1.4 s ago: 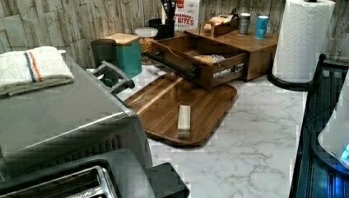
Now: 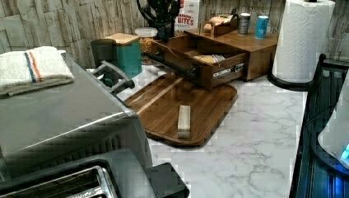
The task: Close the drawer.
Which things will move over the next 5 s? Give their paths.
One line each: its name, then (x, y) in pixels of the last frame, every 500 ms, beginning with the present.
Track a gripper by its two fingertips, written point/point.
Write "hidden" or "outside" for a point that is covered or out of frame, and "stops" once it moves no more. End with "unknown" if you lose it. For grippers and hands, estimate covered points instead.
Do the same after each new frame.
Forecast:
wooden drawer with black handle: (194, 61) (194, 61) (194, 61) (194, 61) (194, 61) (197, 61) (207, 58) (219, 54) (224, 53) (225, 52) (226, 52)
black robot gripper: (164, 43)/(167, 43) (156, 51)/(159, 51) (150, 57)/(153, 57) (152, 61)/(155, 61) (157, 66)/(160, 66) (163, 69)/(166, 69) (175, 66)/(178, 66) (190, 62)/(194, 62) (195, 61)/(199, 61) (197, 61)/(200, 61) (198, 61)/(202, 61)

